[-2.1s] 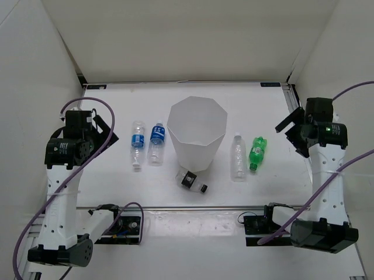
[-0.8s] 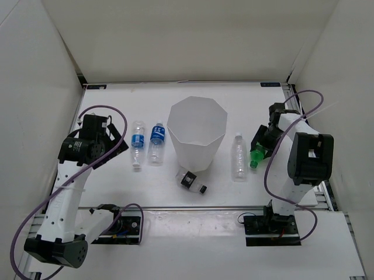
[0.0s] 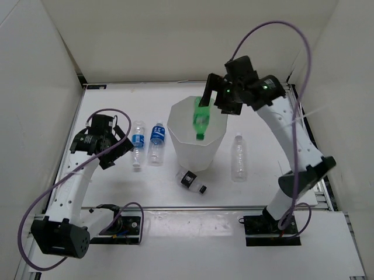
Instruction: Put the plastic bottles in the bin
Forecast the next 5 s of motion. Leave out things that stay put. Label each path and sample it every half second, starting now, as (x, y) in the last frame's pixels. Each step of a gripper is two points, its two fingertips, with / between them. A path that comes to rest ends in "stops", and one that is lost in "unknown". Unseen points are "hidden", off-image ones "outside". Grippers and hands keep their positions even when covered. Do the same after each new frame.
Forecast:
green plastic bottle: (202, 117) hidden hidden (198, 148) (198, 148) (198, 148) (198, 148) (198, 148) hidden hidden hidden
clear unlabeled bottle: (238, 157) (238, 157) (238, 157) (238, 157) (240, 160) (243, 163) (239, 114) (217, 111) (202, 139) stops
bottle with light blue label: (138, 145) (138, 145) (138, 145) (138, 145) (138, 145) (138, 145) (138, 145) (138, 145) (138, 145) (135, 122) (158, 89)
white octagonal bin: (197, 132) (214, 125) (210, 120) (200, 130) stops
robot's left gripper: (114, 162)/(131, 149) (115, 162)/(133, 148) (116, 164)/(134, 152) (116, 166)/(133, 153) (114, 168)/(133, 156) (116, 170)/(134, 158) (114, 170)/(132, 158) (112, 164)/(130, 152) (121, 155)/(139, 146) (130, 146)/(143, 141) (137, 72)/(152, 64)
robot's right gripper: (201, 105)/(222, 111) (244, 131)/(263, 142) (236, 123)/(252, 132) (231, 98)/(250, 106) (239, 136)/(256, 146) (237, 153)/(246, 157) (256, 67)/(267, 75) (212, 84)/(234, 91) (253, 82)/(276, 88) (248, 105)/(271, 108) (239, 115)/(262, 118)

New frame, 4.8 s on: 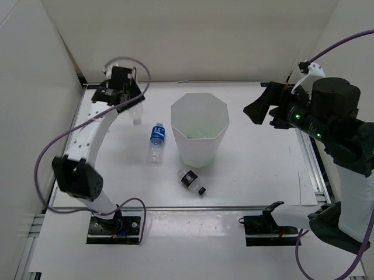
bottle with light blue label: (134, 99) (190, 76) (192, 136) (192, 140) stops
bottle with dark blue label: (157, 144) (157, 144) (157, 144) (157, 144) (158, 147) (157, 94) (194, 105) (205, 112) (210, 112) stops
robot's left gripper: (127, 107)/(141, 99) (181, 86)/(199, 82) (141, 82)/(163, 74) (140, 124)/(158, 118) (154, 133)/(165, 130) (146, 86)/(157, 82) (177, 83)/(196, 79) (146, 86)/(172, 81) (122, 154)/(145, 147) (112, 167)/(134, 157) (110, 172)/(131, 161)
robot's right gripper: (245, 109)/(268, 111) (238, 113)/(261, 116) (245, 119)/(269, 123) (242, 120)/(266, 123) (245, 121)/(269, 124) (242, 124)/(264, 127) (238, 133)/(259, 137) (228, 164)/(242, 157) (206, 190)/(215, 176) (195, 199)/(205, 186) (197, 194)/(201, 190)

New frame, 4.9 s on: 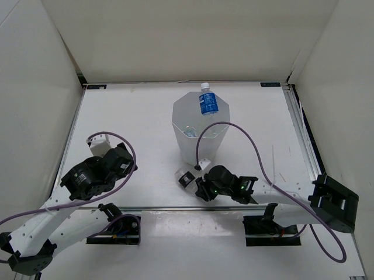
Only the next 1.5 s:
small bottle with black label: (188, 181) (192, 136) (196, 106) (193, 123)
robot's right gripper: (197, 194)/(201, 190) (202, 185)/(206, 179) (199, 125)/(207, 122) (217, 100)/(238, 96)

